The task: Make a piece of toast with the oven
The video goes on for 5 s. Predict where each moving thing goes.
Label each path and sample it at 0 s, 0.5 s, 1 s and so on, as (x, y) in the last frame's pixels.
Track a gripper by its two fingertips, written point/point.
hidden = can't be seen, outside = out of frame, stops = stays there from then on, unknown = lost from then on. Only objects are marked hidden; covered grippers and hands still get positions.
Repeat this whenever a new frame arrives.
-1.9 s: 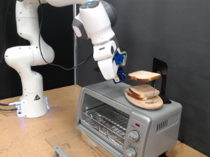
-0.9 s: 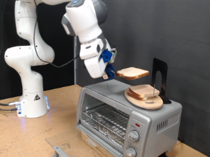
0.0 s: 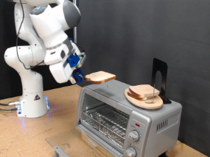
slice of bread: (100, 77) (90, 80) (88, 80) (76, 93) (78, 114) (80, 118) (85, 119) (94, 116) (99, 115) (104, 116) (104, 116)
spatula with blue grip block: (79, 76) (70, 79) (67, 79) (56, 91) (56, 110) (60, 114) (65, 114) (74, 110) (79, 109) (84, 108) (80, 109)
gripper: (75, 81)/(78, 76) (65, 84)/(69, 78) (62, 85)/(66, 79) (51, 97)/(56, 91) (51, 114)/(56, 107) (55, 122)/(60, 114) (60, 120)/(64, 112) (68, 115)/(71, 108) (74, 113)/(76, 107) (79, 113)/(81, 106) (70, 117)/(72, 110)

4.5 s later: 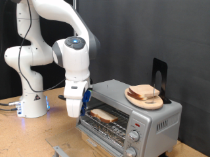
slice of bread: (104, 116) (104, 116) (104, 117) (104, 118) (109, 116) (115, 115) (118, 114) stops
spatula with blue grip block: (84, 108) (80, 109) (76, 109) (72, 110) (79, 109) (85, 109) (83, 107) (70, 105) (57, 102) (59, 92) (64, 81)
gripper: (79, 113)/(81, 106) (70, 117)/(72, 110) (64, 118)/(66, 111) (67, 115)/(69, 109) (76, 114)/(78, 108) (85, 112)/(86, 106) (80, 113)/(82, 107) (67, 110)/(69, 103) (49, 106)/(52, 100) (56, 98)/(58, 92) (60, 79)/(62, 74)

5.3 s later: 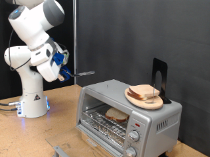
spatula with blue grip block: (67, 74) (85, 64) (102, 64) (112, 71) (114, 76) (114, 79) (114, 81) stops
gripper: (63, 79)/(64, 73) (82, 68)/(83, 63) (100, 67)/(100, 63) (110, 76)/(110, 72) (113, 82)/(112, 77) (114, 85)/(112, 75) (110, 75)/(108, 66) (101, 76)/(100, 64) (83, 72)/(84, 61) (62, 71)/(64, 60) (59, 73)/(66, 60)

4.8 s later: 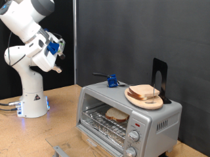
glass oven door: (81, 148) (81, 148) (81, 148) (81, 148) (81, 148) (81, 148) (81, 148) (81, 148) (82, 146) (84, 140) (91, 128)
gripper: (60, 71)/(64, 59) (48, 79)/(60, 66) (34, 94)/(46, 77) (28, 103)/(41, 86) (30, 104)/(43, 87) (24, 121)/(38, 104) (29, 139)/(42, 122) (40, 143)/(52, 126) (49, 141)/(60, 124) (53, 127)/(60, 109) (64, 109)/(69, 91)

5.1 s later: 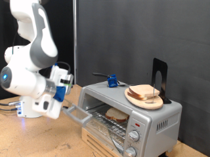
glass oven door: (92, 126) (104, 119) stops
gripper: (67, 107)/(71, 89) (81, 101)/(86, 84) (74, 99)/(79, 82) (70, 94)/(75, 76) (68, 95)/(72, 75) (70, 98)/(73, 77) (78, 113)/(84, 91) (86, 126)/(92, 104) (95, 124)/(99, 102) (101, 138)/(107, 115) (106, 145)/(107, 120)

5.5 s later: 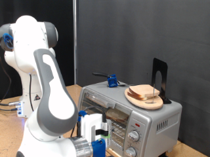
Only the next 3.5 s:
gripper: (112, 156)/(112, 132) outside/(112, 137) outside/(114, 144) outside/(124, 142) outside/(127, 140) outside/(130, 147) outside/(129, 148) (128, 155)/(127, 152)

